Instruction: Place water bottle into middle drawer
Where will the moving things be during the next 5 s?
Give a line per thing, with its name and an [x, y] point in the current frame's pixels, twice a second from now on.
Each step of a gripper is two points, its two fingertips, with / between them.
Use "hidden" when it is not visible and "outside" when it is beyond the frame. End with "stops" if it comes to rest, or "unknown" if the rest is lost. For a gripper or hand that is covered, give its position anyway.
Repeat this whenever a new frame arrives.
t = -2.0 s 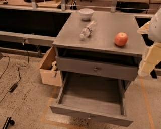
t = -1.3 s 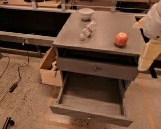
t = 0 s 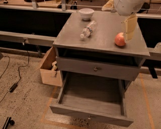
clear plastic water bottle: [89, 29] [89, 29] [89, 29] [89, 29] [89, 29] [89, 29] [89, 29] [89, 29] [90, 30] [97, 28] [105, 26]
robot gripper with yellow fingers: [102, 10]/[127, 42] [99, 9]/[128, 37] [95, 9]/[125, 33] [90, 12]/[119, 32] [84, 16]/[112, 31] [82, 17]/[108, 31] [79, 22]/[105, 33] [80, 26]/[102, 35] [83, 30]/[96, 37] [91, 29]/[102, 34] [98, 27]/[109, 32]

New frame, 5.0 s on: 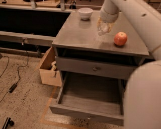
clear plastic water bottle: [105, 26] [114, 39] [124, 52] [130, 63] [131, 68] [123, 85] [114, 96] [106, 99] [99, 100] [92, 99] [88, 96]
robot gripper with yellow fingers: [98, 27]/[109, 32] [106, 39]/[120, 45] [114, 51]/[131, 58] [120, 61]/[138, 69] [121, 66]/[139, 74] [115, 82]/[128, 92] [107, 92]/[117, 104] [100, 95]/[108, 106] [94, 96]/[101, 106] [88, 95]/[94, 105] [84, 92]/[90, 102]

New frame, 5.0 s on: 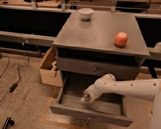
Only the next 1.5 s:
robot gripper with yellow fingers: [84, 92]/[90, 102] [83, 88]/[93, 103] [86, 83]/[96, 100] [89, 82]/[96, 96]

